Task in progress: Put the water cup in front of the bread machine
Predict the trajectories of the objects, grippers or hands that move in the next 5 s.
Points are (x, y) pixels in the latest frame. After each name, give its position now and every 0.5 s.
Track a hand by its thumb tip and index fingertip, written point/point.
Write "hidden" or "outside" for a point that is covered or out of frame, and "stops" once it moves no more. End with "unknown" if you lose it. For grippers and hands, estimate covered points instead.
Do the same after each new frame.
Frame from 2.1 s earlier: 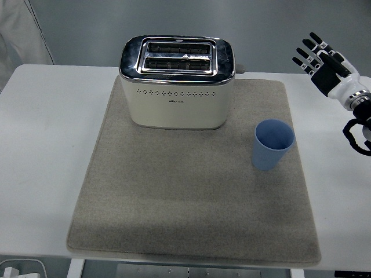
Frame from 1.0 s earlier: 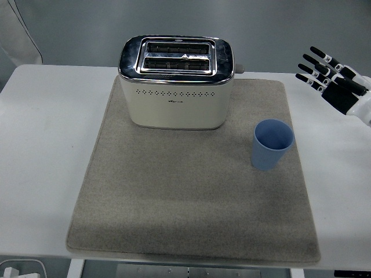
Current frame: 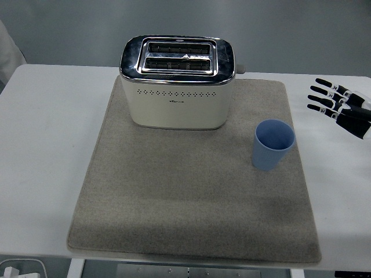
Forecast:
black and white robot hand: (342, 111)/(317, 80) (323, 114)/(316, 91) (326, 123)/(320, 100) (334, 128)/(328, 105) (348, 129)/(343, 106) (343, 128)/(337, 105) (322, 115)/(315, 92) (334, 87)/(328, 61) (353, 56)/(352, 32) (337, 60)/(335, 34) (341, 93)/(338, 69)

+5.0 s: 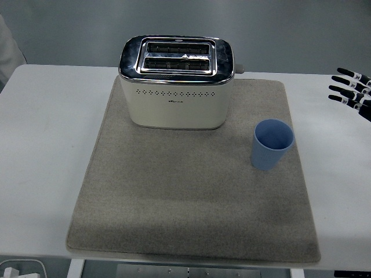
black and white robot hand: (341, 93)/(338, 69) (315, 110)/(308, 86) (302, 123)/(293, 99) (290, 129)/(278, 102) (287, 128)/(273, 98) (292, 127)/(280, 93) (298, 137)/(287, 105) (287, 142)/(275, 110) (278, 148)/(266, 116) (276, 140)/(265, 108) (299, 124)/(292, 94)

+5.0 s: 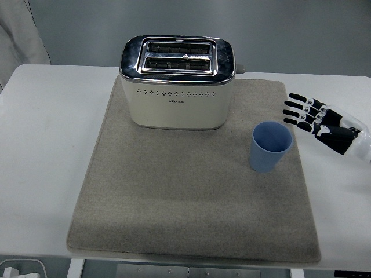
black and white robot hand: (297, 125)/(290, 95) (346, 102)/(344, 77) (370, 96)/(369, 71) outside outside outside outside (362, 74)/(360, 43) (354, 99)/(350, 67) (332, 123)/(326, 94) (304, 134)/(296, 104)

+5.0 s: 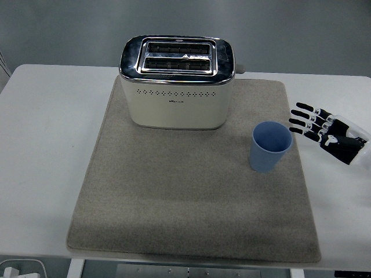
black and white robot hand: (304, 134)/(297, 104) (293, 134)/(284, 103) (288, 141)/(277, 109) (277, 147)/(265, 112) (275, 147)/(263, 111) (274, 149)/(262, 113) (272, 152)/(260, 116) (266, 154)/(254, 117) (271, 145)/(258, 107) (282, 144)/(270, 107) (296, 150)/(285, 113)

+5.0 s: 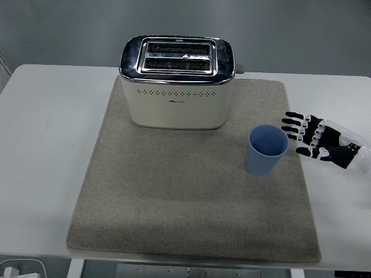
blue plastic cup: (267, 149) (267, 149) (266, 150) (264, 150) (261, 151) (259, 152) (256, 150) (248, 140) (222, 141) (189, 145) (177, 140)
black and white robot hand: (296, 150)/(286, 114) (288, 156)/(278, 120) (280, 160)/(270, 123) (271, 162)/(260, 124) (263, 160)/(250, 122) (259, 161)/(246, 123) (256, 158)/(242, 122) (248, 148)/(232, 113) (223, 151)/(204, 115) (190, 155)/(170, 120) (174, 150)/(159, 116)

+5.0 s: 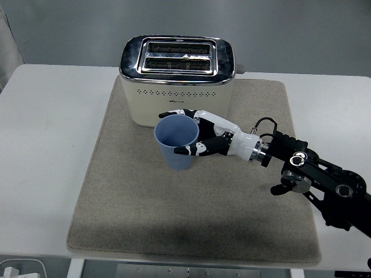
blue plastic cup: (177, 140) (171, 142) (170, 144) (173, 146) (178, 147) stops
black and white robot hand: (174, 150)/(159, 116) (167, 152)/(155, 117) (164, 154)/(154, 118) (166, 154)/(157, 114) (168, 151)/(159, 109) (176, 139)/(165, 96) (201, 122)/(185, 79) (240, 87)/(226, 43) (275, 65)/(267, 23) (275, 60)/(275, 27) (265, 54)/(272, 28)

